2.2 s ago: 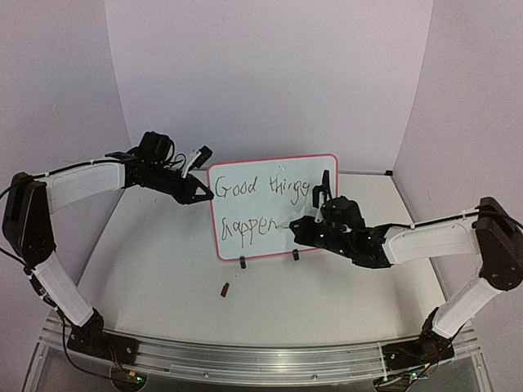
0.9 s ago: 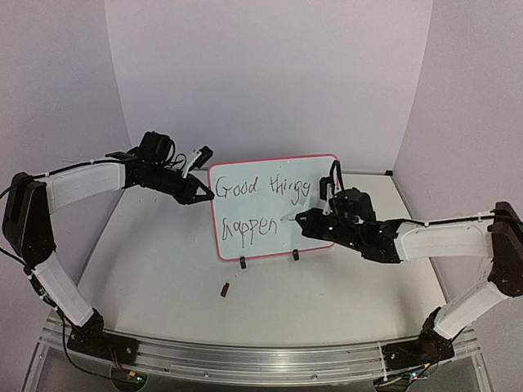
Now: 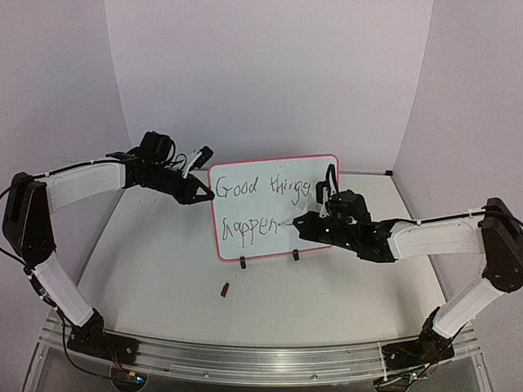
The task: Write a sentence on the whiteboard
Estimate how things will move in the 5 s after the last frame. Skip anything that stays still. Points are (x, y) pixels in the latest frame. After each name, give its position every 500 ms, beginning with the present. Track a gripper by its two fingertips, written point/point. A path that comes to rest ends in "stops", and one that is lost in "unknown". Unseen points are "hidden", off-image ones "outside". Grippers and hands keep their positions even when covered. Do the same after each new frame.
white marker pen: (297, 225) (298, 227) (298, 220) (297, 220) (299, 220) (302, 221) (302, 225) (302, 225) (304, 223) (306, 220) (308, 227)
right gripper: (293, 225)/(293, 220) (293, 227)/(293, 222) (293, 220)/(294, 215) (292, 220)/(293, 215) (294, 220)/(295, 216) (297, 221)/(298, 216) (297, 225)/(298, 220) (297, 225)/(297, 220) (299, 223)/(300, 218) (302, 220)/(302, 215) (302, 227)/(303, 222)

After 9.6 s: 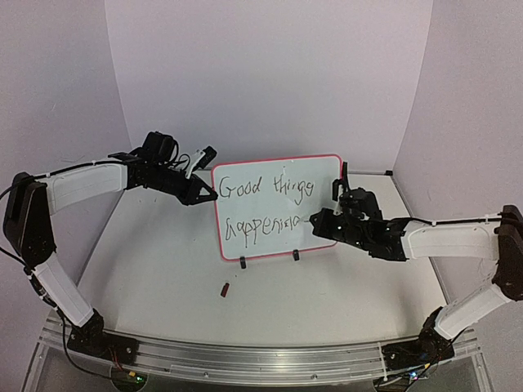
white marker pen: (315, 221) (315, 221) (313, 233) (311, 240) (318, 232) (324, 227) (324, 230) (325, 229) (333, 218) (340, 212) (340, 215)
left gripper: (217, 198)/(217, 195) (217, 198)/(217, 195) (217, 198)/(217, 195) (217, 198)/(217, 195) (217, 198)/(218, 195) (217, 198)/(218, 195) (217, 198)/(218, 195) (217, 201)/(218, 197) (218, 211)/(219, 207) (213, 217)/(215, 212) (213, 245)/(217, 238)
right gripper: (310, 221)/(310, 216) (310, 221)/(311, 216) (307, 232)/(308, 228) (305, 239)/(306, 234) (313, 231)/(313, 226) (319, 227)/(319, 222) (319, 230)/(319, 225) (320, 229)/(321, 224) (329, 219)/(330, 214) (336, 212)/(336, 208) (337, 216)/(337, 211)

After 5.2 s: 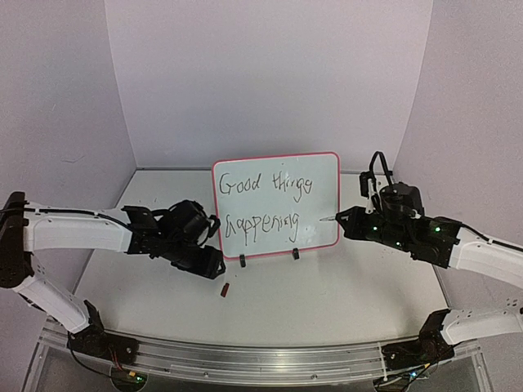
white marker pen: (339, 219) (342, 218) (342, 219) (343, 221) (343, 222) (343, 222) (310, 252) (290, 267) (289, 276) (290, 283) (289, 287)
dark red marker cap: (225, 290) (225, 290) hidden hidden hidden hidden hidden (261, 303) (264, 307) stops
left gripper: (221, 274)/(225, 266) (223, 296)/(229, 285) (224, 297)/(231, 286) (223, 300)/(230, 290) (225, 301)/(230, 292) (226, 304)/(230, 298) (219, 313)/(223, 309) (252, 310)/(252, 305) (263, 313)/(261, 308) stops
right gripper: (336, 220)/(336, 215) (338, 218)/(339, 214) (339, 220)/(339, 216) (339, 222)/(340, 218) (340, 223)/(341, 219) (340, 223)/(341, 219) (311, 252)/(311, 247) (295, 264)/(294, 260) (295, 273)/(293, 269) (296, 279)/(294, 275) (294, 283)/(293, 278)

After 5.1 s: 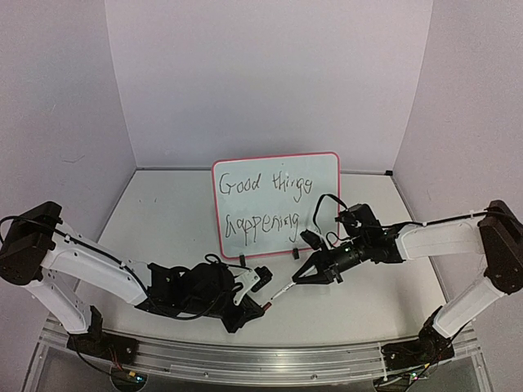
white marker pen: (288, 287) (287, 292) (286, 294) (284, 296) (283, 296) (281, 297) (280, 297) (279, 297) (280, 291) (284, 276) (281, 278)
dark red marker cap: (266, 308) (266, 309) (266, 310) (266, 310) (266, 310) (265, 310) (264, 310) (264, 309) (265, 302) (268, 284) (264, 284)
left gripper: (263, 314)/(261, 309) (264, 315)/(262, 310) (264, 316)/(262, 311) (265, 317)/(263, 311) (264, 316)/(263, 311) (263, 315)/(261, 310) (263, 315)/(261, 310) (262, 315)/(260, 309) (262, 304)/(257, 296) (253, 272)/(243, 258) (213, 256)/(218, 248)
right gripper: (294, 283)/(293, 278) (293, 288)/(291, 283) (291, 290)/(289, 286) (289, 293)/(286, 288) (286, 294)/(283, 290) (283, 295)/(281, 290) (281, 296)/(279, 292) (280, 296)/(278, 292) (282, 291)/(280, 286) (293, 275)/(288, 269) (314, 270)/(301, 262)

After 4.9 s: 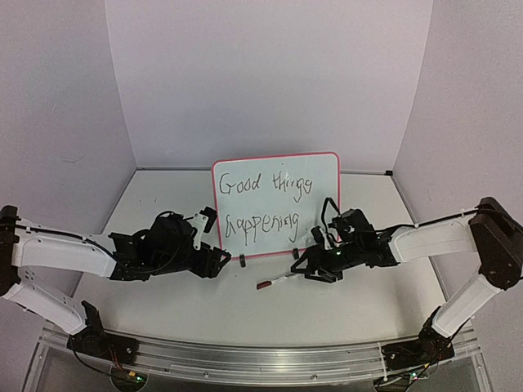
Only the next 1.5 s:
left gripper: (224, 263)/(230, 255) (182, 236)/(185, 228) (142, 209)/(139, 195) (133, 223)/(129, 203)
right gripper: (305, 277)/(291, 269) (338, 252)/(330, 245) (379, 230)/(375, 218) (393, 240)/(396, 220)

